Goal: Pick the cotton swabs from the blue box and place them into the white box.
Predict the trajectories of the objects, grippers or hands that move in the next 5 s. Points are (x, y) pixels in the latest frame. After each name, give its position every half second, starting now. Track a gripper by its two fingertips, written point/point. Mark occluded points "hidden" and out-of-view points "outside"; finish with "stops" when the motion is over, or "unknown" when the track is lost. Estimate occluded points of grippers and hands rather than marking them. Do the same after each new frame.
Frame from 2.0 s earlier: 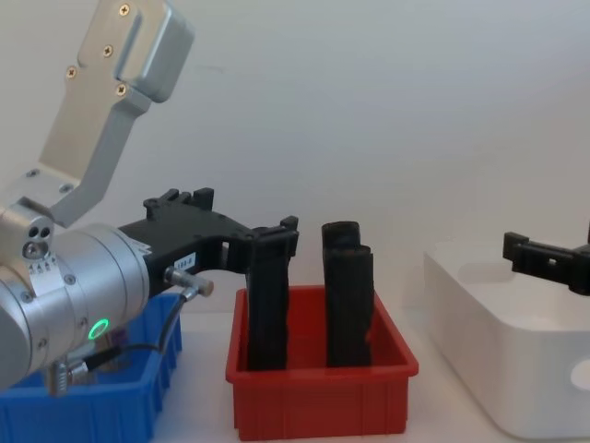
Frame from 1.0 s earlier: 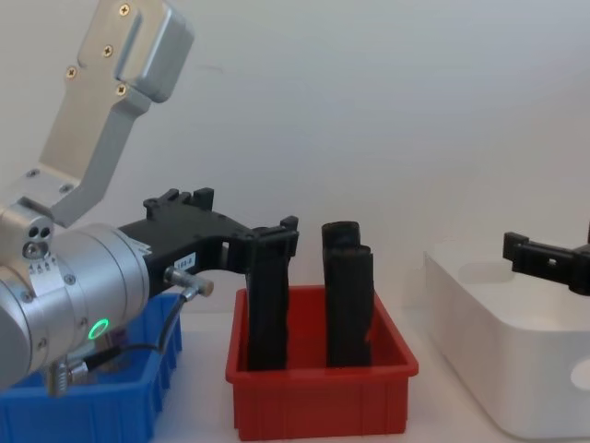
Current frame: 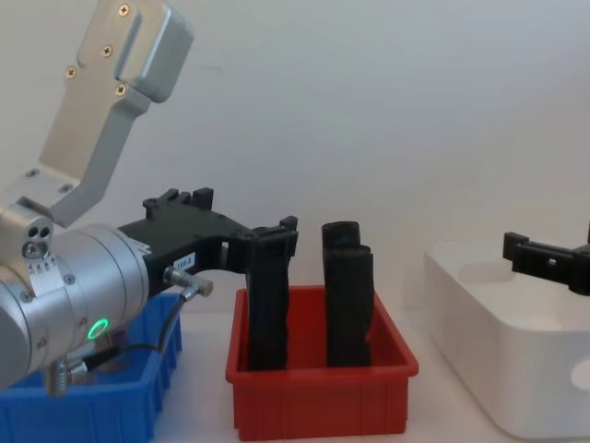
cotton swab jar with light blue lid: (71, 381) (71, 381) (71, 381) (71, 381) (71, 381) (71, 381) (71, 381) (76, 368) (93, 336) (136, 282) (198, 242)
left gripper: (204, 198)/(289, 232) (162, 220)/(246, 248) (121, 245)/(204, 267) (88, 280)/(169, 298) (60, 307)/(138, 323) (47, 325)/(118, 337) (45, 338)/(102, 346) (62, 326)/(104, 332) (83, 290)/(120, 295) (130, 238)/(165, 240) (195, 196)/(227, 197)

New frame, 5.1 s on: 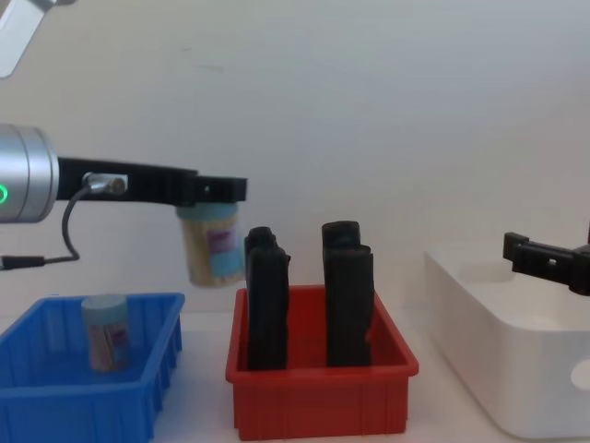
cotton swab jar with light blue lid: (211, 234) (274, 214) (295, 203) (303, 199) (305, 199) (305, 198) (305, 198) (299, 198) (291, 198) (296, 196) (347, 191)
left gripper: (208, 188)/(240, 189) (274, 162)/(302, 162) (296, 152)/(324, 150) (304, 148)/(332, 146) (306, 147)/(334, 145) (306, 147)/(335, 145) (306, 147)/(335, 145) (297, 147)/(336, 145) (286, 147)/(338, 145) (259, 147)/(343, 145) (257, 147)/(343, 145)
right gripper: (512, 246)/(588, 233) (509, 247)/(588, 234) (457, 252)/(538, 231) (379, 244)/(455, 216) (336, 235)/(411, 202) (317, 244)/(390, 210) (286, 249)/(359, 216) (271, 249)/(331, 222) (261, 248)/(304, 228) (267, 245)/(302, 229) (317, 235)/(352, 221)

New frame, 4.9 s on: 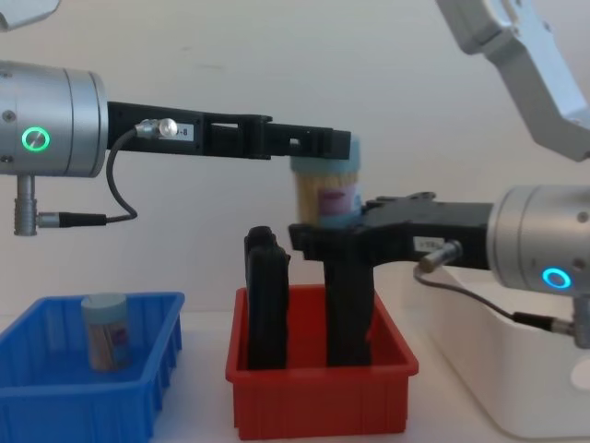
cotton swab jar with light blue lid: (326, 191) (428, 189) (527, 206) (588, 264) (588, 354) (588, 371) stops
left gripper: (257, 147)/(343, 145) (257, 147)/(343, 145) (257, 147)/(343, 145) (257, 147)/(343, 145) (257, 147)/(343, 145) (257, 147)/(343, 145) (256, 150)/(341, 150) (255, 153)/(339, 156) (250, 175)/(323, 196) (229, 191)/(306, 221) (209, 197)/(293, 231)
right gripper: (297, 237)/(332, 222) (395, 228)/(431, 216) (495, 240)/(531, 228) (564, 258)/(588, 245) (562, 264)/(588, 251) (563, 248)/(588, 235) (561, 241)/(588, 228) (559, 238)/(588, 225) (537, 246)/(588, 232) (515, 247)/(588, 234) (512, 246)/(588, 233)

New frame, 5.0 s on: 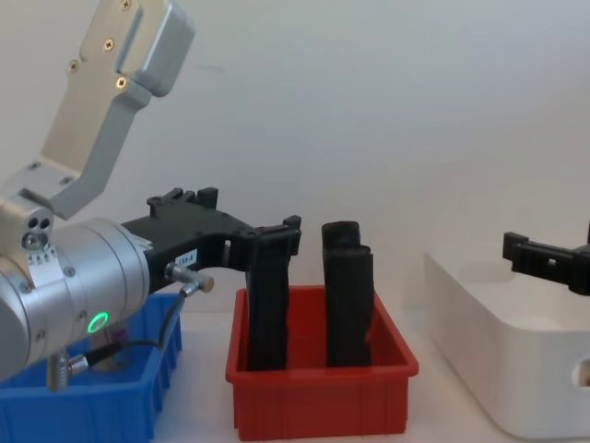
black garbage bag roll: (349, 316) (349, 316) (349, 316) (349, 316) (349, 316) (349, 316) (349, 316) (349, 316) (349, 316) (346, 315) (346, 303)
right gripper: (512, 246)/(588, 233) (512, 246)/(588, 233) (512, 246)/(588, 233) (510, 246)/(588, 233) (482, 248)/(556, 231) (428, 262)/(492, 240) (374, 275)/(428, 249) (346, 285)/(397, 260) (333, 290)/(381, 265) (323, 287)/(358, 268) (326, 272)/(352, 258)

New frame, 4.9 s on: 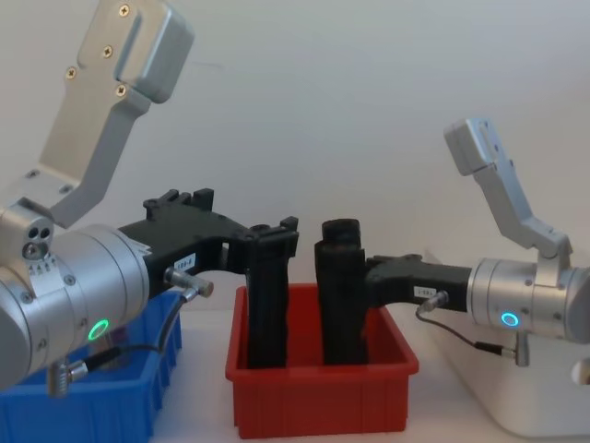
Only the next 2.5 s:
black garbage bag roll: (343, 312) (356, 269) (383, 193) (427, 158) (487, 175) (514, 295)
right gripper: (323, 281)/(348, 267) (337, 236)/(365, 221) (374, 162)/(403, 151) (416, 125)/(444, 114) (477, 141)/(508, 131) (492, 171)/(545, 162)

